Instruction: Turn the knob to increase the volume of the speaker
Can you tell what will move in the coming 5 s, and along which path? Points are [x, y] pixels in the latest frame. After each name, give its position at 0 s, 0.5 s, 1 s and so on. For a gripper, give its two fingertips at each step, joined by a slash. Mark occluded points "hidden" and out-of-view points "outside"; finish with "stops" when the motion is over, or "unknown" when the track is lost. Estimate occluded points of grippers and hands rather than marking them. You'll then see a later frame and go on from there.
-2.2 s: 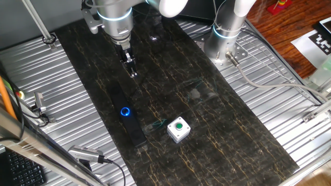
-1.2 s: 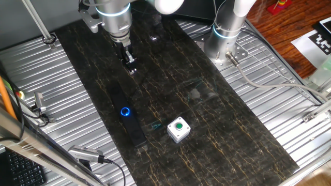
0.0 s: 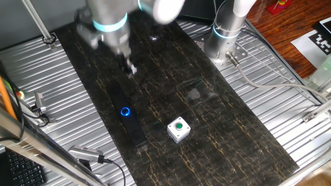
gripper: [129, 78]/[129, 78] [121, 93]/[121, 93] [119, 102]/[119, 102] [121, 104]/[121, 104] [121, 104]/[121, 104] [121, 104]/[121, 104] [121, 104]/[121, 104] [122, 108]/[122, 108] [124, 110]/[121, 108] [126, 112]/[123, 109] [128, 112]/[123, 108]

